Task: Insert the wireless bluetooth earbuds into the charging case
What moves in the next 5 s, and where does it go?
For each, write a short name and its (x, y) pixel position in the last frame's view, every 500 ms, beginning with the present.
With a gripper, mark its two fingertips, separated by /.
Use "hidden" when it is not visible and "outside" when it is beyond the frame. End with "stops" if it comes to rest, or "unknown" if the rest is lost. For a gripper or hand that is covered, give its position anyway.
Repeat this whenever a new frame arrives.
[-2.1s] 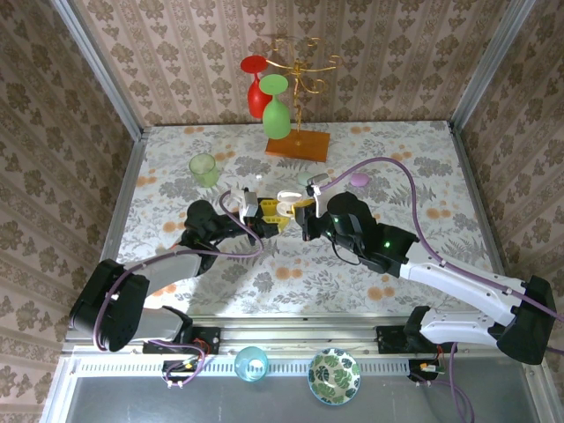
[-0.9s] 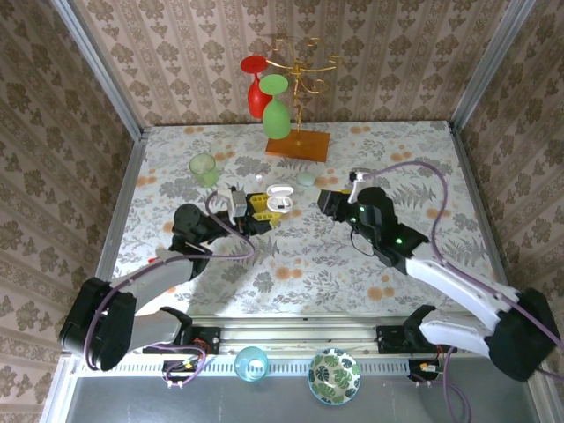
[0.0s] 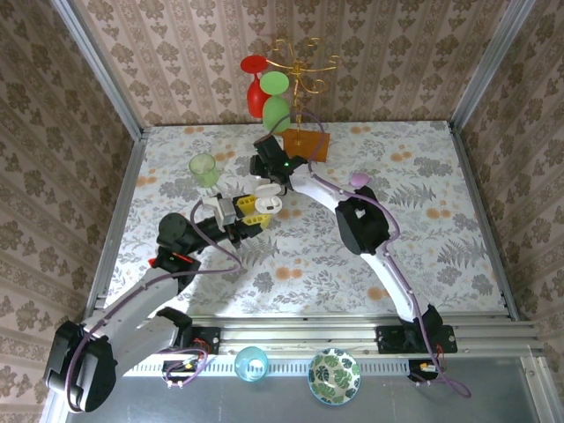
robot's right gripper: (257, 164)/(271, 165) (255, 166)/(268, 167) (254, 169)/(265, 170) (253, 173)/(261, 173) (250, 181)/(257, 180) (249, 178)/(259, 176) (247, 167)/(262, 166) (245, 168)/(259, 170) (243, 171)/(255, 173) (249, 175)/(253, 176) (255, 184)/(257, 184)

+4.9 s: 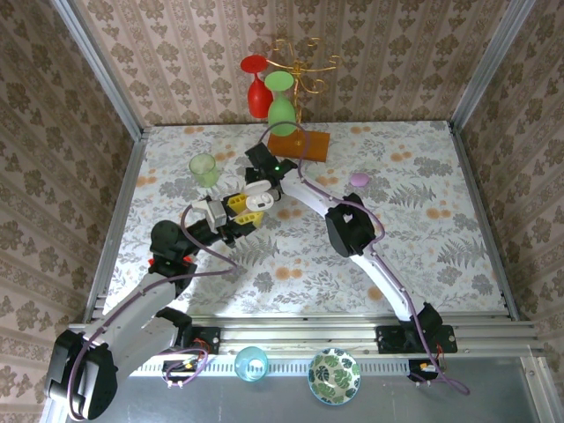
white charging case: (259, 197) (259, 197) (263, 198) (264, 199) (265, 200) (266, 200) (266, 200) stops
second white wireless earbud: (265, 201) (265, 201) (269, 203) (270, 204) (272, 204) (273, 204) stops
robot's left gripper: (256, 200)/(261, 210) (256, 199)/(261, 209) (260, 201)/(265, 211) (262, 202)/(266, 211) (263, 202)/(267, 212) (264, 203)/(268, 212) stops
robot's right gripper: (252, 180)/(254, 180) (285, 199)/(287, 199) (324, 227)/(328, 229) (323, 221)/(337, 224) (311, 221)/(322, 222) (315, 222)/(330, 220) (317, 230)/(326, 227) (320, 233)/(327, 231) (321, 234)/(326, 232) (319, 220)/(324, 219) (310, 206)/(315, 206)

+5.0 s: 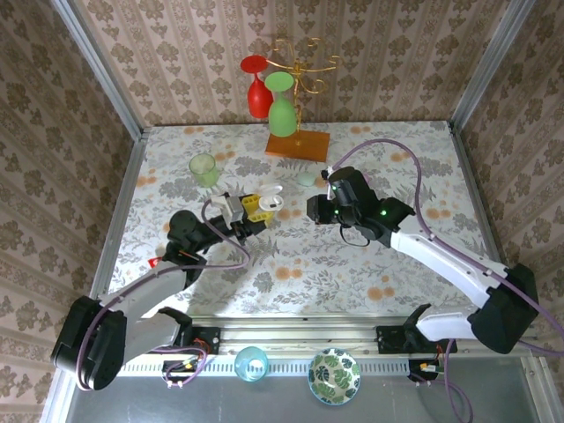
white charging case: (271, 199) (273, 198) (273, 197) (272, 197) (272, 197) (272, 197) (273, 197) (273, 198) (273, 198) (273, 197) (282, 202)
white wireless earbud: hidden (281, 198) (271, 199) hidden hidden (267, 201) (268, 201) (268, 201) hidden hidden hidden
robot's right gripper: (309, 206)/(314, 206) (290, 202)/(294, 202) (274, 198)/(278, 198) (268, 199)/(272, 199) (264, 199)/(271, 198) (271, 196)/(281, 193) (278, 178)/(291, 175) (275, 180)/(290, 178) (285, 188)/(300, 191) (275, 191)/(279, 199) (272, 193)/(273, 196)

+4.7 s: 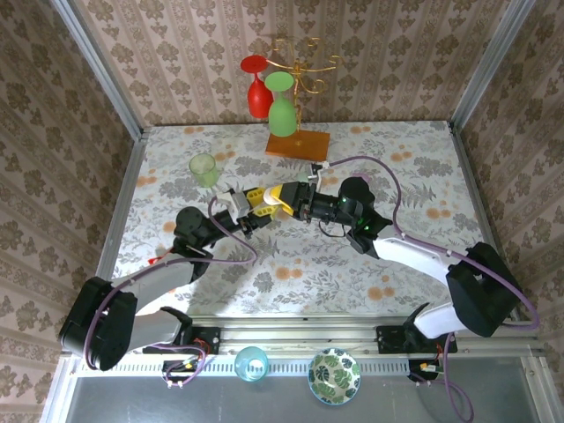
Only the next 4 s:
white charging case: (273, 197) (288, 206) (303, 215) (312, 225) stops
robot's left gripper: (272, 194)/(277, 204) (268, 189)/(280, 212) (268, 202)/(285, 231) (261, 207)/(280, 233) (228, 193)/(255, 211) (176, 207)/(209, 212) (172, 207)/(203, 208) (168, 197)/(198, 197) (168, 198)/(199, 198)
robot's right gripper: (272, 192)/(274, 198) (274, 195)/(275, 198) (304, 202)/(309, 206) (309, 220)/(315, 224) (328, 199)/(353, 209) (381, 192)/(415, 195) (377, 198)/(408, 199) (375, 195)/(405, 195) (375, 195)/(405, 195)

